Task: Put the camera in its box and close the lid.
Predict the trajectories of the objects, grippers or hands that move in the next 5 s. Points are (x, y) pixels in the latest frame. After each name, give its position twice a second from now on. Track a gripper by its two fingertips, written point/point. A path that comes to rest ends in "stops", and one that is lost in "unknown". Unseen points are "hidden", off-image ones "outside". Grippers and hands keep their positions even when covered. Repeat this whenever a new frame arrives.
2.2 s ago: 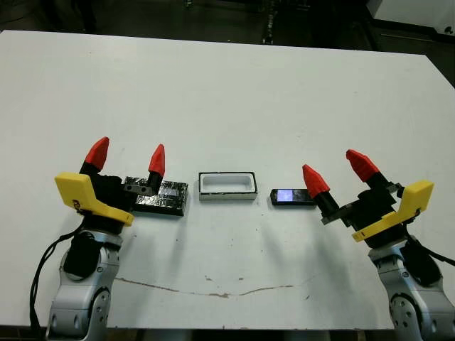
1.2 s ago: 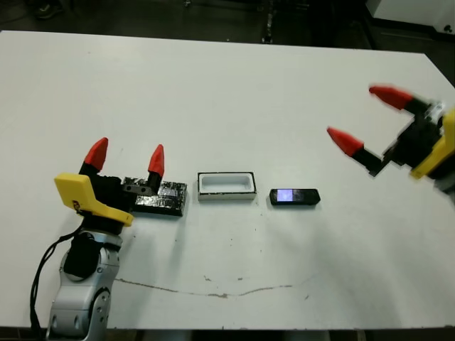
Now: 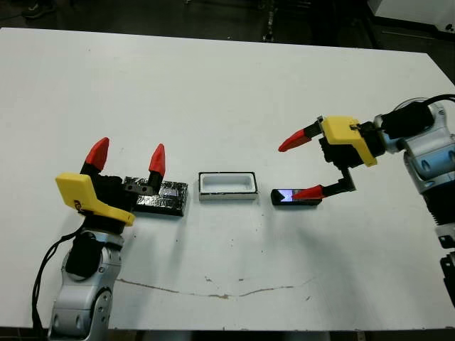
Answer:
small black camera: (296, 197) (296, 197) (296, 197) (296, 197) (296, 196) (295, 195) (294, 166) (282, 140) (261, 139) (241, 148) (229, 155)
right gripper: (291, 197)/(279, 150) (284, 203)/(272, 159) (282, 215)/(270, 172) (280, 211)/(271, 178) (278, 208)/(273, 183) (276, 205)/(273, 187) (272, 174)/(273, 158) (257, 147)/(263, 132) (236, 146)/(243, 132) (216, 158)/(221, 143) (206, 167)/(208, 151)

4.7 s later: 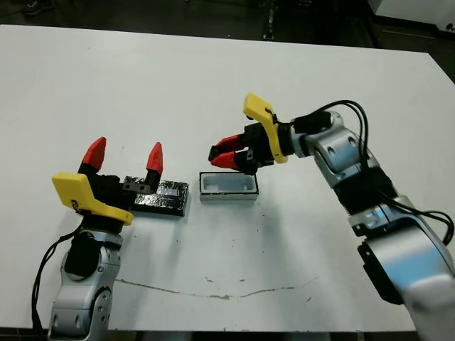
small black camera: (235, 151) (225, 158) (223, 164) (225, 169) (225, 171) (228, 175) (229, 176) (230, 173) (230, 166) (222, 166) (220, 168)
right gripper: (210, 163)/(214, 147) (203, 170)/(205, 153) (202, 176)/(203, 160) (203, 180)/(205, 164) (205, 182)/(205, 166) (208, 187)/(209, 170) (210, 188)/(210, 170) (210, 184)/(210, 168) (209, 178)/(210, 161) (200, 177)/(202, 160) (199, 180)/(201, 163)

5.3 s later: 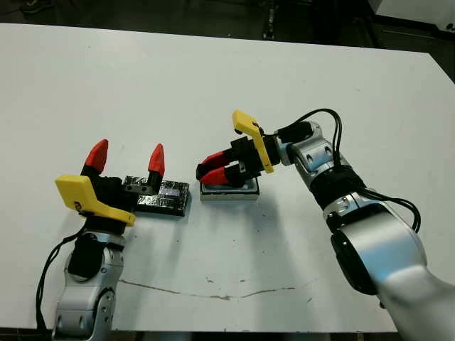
small black camera: (221, 169) (224, 169) (230, 171) (232, 173) (230, 179) (228, 183) stops
left gripper: (107, 139)/(161, 143) (107, 139)/(161, 144) (106, 139)/(161, 144) (106, 139)/(160, 144) (105, 140)/(160, 145) (105, 141)/(160, 145) (104, 139)/(159, 144) (111, 121)/(159, 144) (128, 106)/(156, 155) (161, 144)/(149, 197) (176, 164)/(159, 214)
right gripper: (200, 181)/(201, 164) (203, 180)/(204, 164) (207, 181)/(210, 164) (210, 182)/(212, 165) (213, 186)/(213, 167) (217, 193)/(214, 159) (256, 159)/(271, 127) (295, 160)/(314, 142) (319, 184)/(330, 182) (317, 184)/(320, 182) (315, 184)/(318, 182)

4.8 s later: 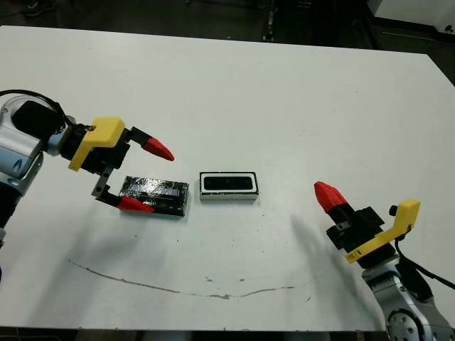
black box lid: (153, 196) (153, 196) (153, 196) (153, 196) (155, 194) (159, 193) (161, 190) (160, 181) (163, 172) (175, 177) (187, 178)
left gripper: (174, 159)/(155, 211) (180, 171)/(164, 218) (181, 164)/(169, 212) (176, 170)/(161, 215) (175, 168)/(165, 212) (174, 172)/(168, 209) (173, 177)/(170, 206) (170, 168)/(172, 197) (171, 158)/(177, 187) (183, 163)/(189, 192) (195, 165)/(200, 194)
right gripper: (315, 184)/(318, 182) (314, 185)/(318, 183) (312, 186)/(316, 184) (311, 188)/(315, 185) (310, 188)/(314, 186) (310, 189)/(313, 186) (309, 189)/(313, 187) (308, 190)/(312, 188) stops

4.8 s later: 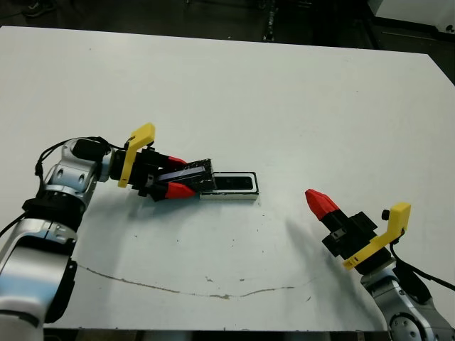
black box lid: (183, 178) (193, 179) (204, 179) (212, 180) (228, 183) (233, 184) (232, 185) stops
left gripper: (191, 165)/(196, 194) (201, 165)/(206, 194) (211, 165)/(217, 195) (220, 166)/(225, 196) (235, 168)/(240, 198) (239, 169)/(243, 199) (238, 165)/(242, 199) (236, 161)/(241, 200) (228, 160)/(233, 201) (177, 154)/(188, 193) (144, 119)/(168, 152)
right gripper: (306, 192)/(309, 190) (305, 192)/(309, 190) (305, 193)/(309, 190) (305, 193)/(309, 190) (309, 190)/(313, 188) (314, 188)/(318, 185) (313, 188)/(317, 186) (312, 189)/(316, 186) stops

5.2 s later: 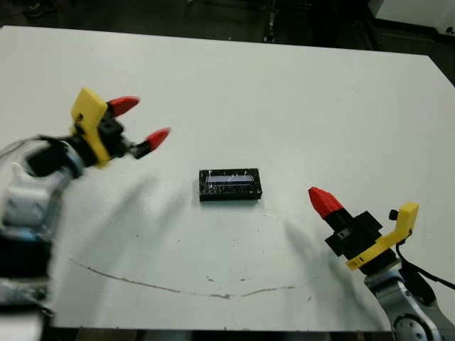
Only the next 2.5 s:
left gripper: (139, 99)/(170, 129) (175, 121)/(195, 140) (212, 143)/(221, 151) (233, 160)/(236, 163) (212, 155)/(215, 158) (157, 113)/(161, 116)
right gripper: (309, 190)/(312, 188) (311, 188)/(314, 186) (313, 186)/(316, 184) (314, 185)/(317, 183) (317, 180)/(320, 178) (329, 157)/(333, 156)

